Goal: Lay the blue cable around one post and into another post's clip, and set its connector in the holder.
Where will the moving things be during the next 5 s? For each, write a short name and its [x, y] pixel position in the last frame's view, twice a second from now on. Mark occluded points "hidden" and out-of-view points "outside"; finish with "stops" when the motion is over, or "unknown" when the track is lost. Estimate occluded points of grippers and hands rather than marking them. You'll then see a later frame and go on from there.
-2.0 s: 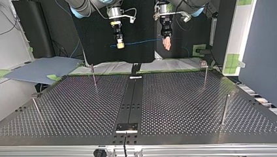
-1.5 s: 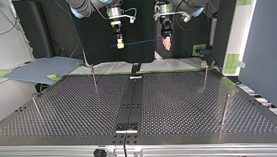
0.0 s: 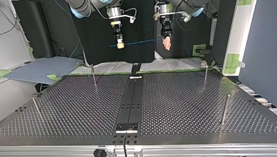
robot's left gripper: [166, 42] [166, 42] [166, 42] [166, 42] [166, 42] [166, 42] [165, 40] [165, 39] [165, 39] [165, 39] [163, 36]
robot's right gripper: [121, 45] [121, 45] [121, 45] [121, 45] [121, 45] [121, 45] [122, 45] [123, 43] [123, 43] [123, 43] [126, 49]

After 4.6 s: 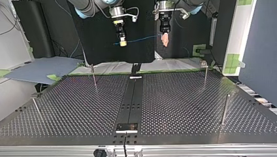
blue cable: [146, 38] [146, 42] [148, 51] [151, 59] [162, 62] [174, 65] [185, 70] [195, 75] [201, 80] [205, 85] [207, 89]
robot's left gripper: [165, 38] [164, 37] [166, 48] [171, 59] [186, 64] [202, 68] [212, 76] [236, 86] [245, 93] [243, 98] [255, 100]
robot's right gripper: [123, 43] [125, 49] [124, 57] [126, 63] [132, 68] [139, 72] [151, 73] [156, 74] [161, 79] [166, 85] [164, 84]

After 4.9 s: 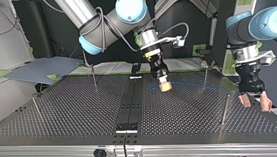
blue cable: [207, 88] [209, 92] [210, 96] [209, 99] [201, 101] [194, 100] [188, 97] [185, 91] [182, 84] [183, 75] [181, 75]
robot's left gripper: [253, 100] [256, 105] [258, 112] [251, 113] [240, 107] [236, 106] [232, 106] [231, 106] stops
robot's right gripper: [164, 85] [164, 87] [165, 91] [166, 95] [152, 98] [141, 91] [130, 83] [116, 71] [114, 55] [107, 42] [100, 36]

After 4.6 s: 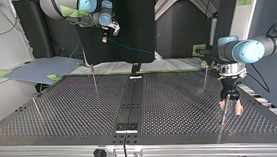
blue cable: [184, 73] [180, 76] [176, 78] [173, 78] [173, 77] [173, 76] stops
robot's left gripper: [230, 106] [229, 106] [229, 106] [229, 106] [229, 106] [229, 106] [229, 105] [226, 102] [228, 86] [254, 93] outside
robot's right gripper: [106, 39] [98, 37] [86, 54] [78, 59] [79, 57] [73, 57] [79, 57] stops

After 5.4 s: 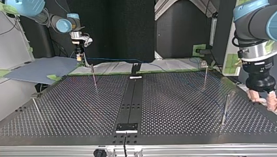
robot's left gripper: [262, 97] [252, 88] [249, 85] [248, 85] [248, 85] [248, 85] [248, 85] [225, 79] [199, 69] [185, 56] [174, 53]

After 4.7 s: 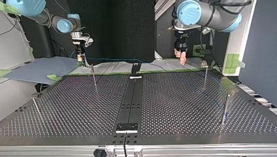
robot's left gripper: [180, 55] [168, 51] [150, 45] [135, 38] [118, 30] [113, 24] [117, 30] [117, 40] [114, 42] [116, 45] [115, 47]

